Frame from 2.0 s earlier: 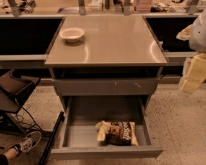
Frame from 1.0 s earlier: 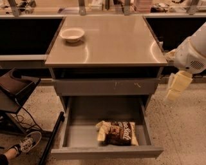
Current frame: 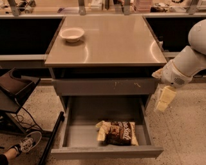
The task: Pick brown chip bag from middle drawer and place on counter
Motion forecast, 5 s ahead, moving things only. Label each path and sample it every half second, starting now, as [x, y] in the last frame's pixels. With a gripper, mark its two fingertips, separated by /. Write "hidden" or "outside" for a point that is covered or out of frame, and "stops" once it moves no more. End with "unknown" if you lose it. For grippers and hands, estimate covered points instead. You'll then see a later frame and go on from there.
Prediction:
robot gripper: [157, 112]/[152, 75] [146, 117]/[144, 82] [127, 128]/[130, 94] [116, 127]/[123, 96] [116, 124]/[123, 93] [110, 129]/[120, 100] [106, 133]/[116, 108] [105, 135]/[115, 110] [103, 137]/[113, 115] [103, 141]/[113, 120] [103, 141]/[111, 123]

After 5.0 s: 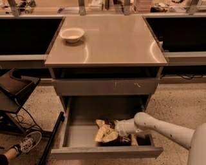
brown chip bag: [117, 133] [117, 133] [117, 133] [123, 126] [129, 120] [131, 114] [132, 111] [138, 106] [148, 97] [148, 92] [154, 58]
robot gripper: [103, 141]/[111, 123] [103, 138]/[109, 125] [104, 137]/[108, 127] [111, 128]/[115, 120] [117, 119]/[121, 112] [118, 113]/[122, 106] [119, 110]/[124, 102] [124, 103]/[130, 95] [131, 93]/[139, 85] [131, 88]/[139, 79] [136, 54]/[144, 44]

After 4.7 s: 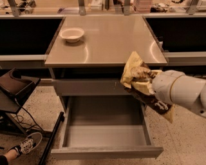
brown chip bag: [148, 86] [157, 43] [157, 25] [152, 20] [146, 15] [137, 21] [128, 27] [125, 33] [125, 33] [125, 34] [123, 39]
robot gripper: [132, 83]/[140, 74] [138, 39]/[147, 29] [138, 22]/[146, 11] [134, 17]/[142, 7] [129, 12]/[136, 3] [122, 18]/[127, 10] [114, 25]/[118, 17] [111, 30]/[115, 23] [111, 31]/[115, 23] [110, 32]/[116, 20] [106, 36]/[117, 16]

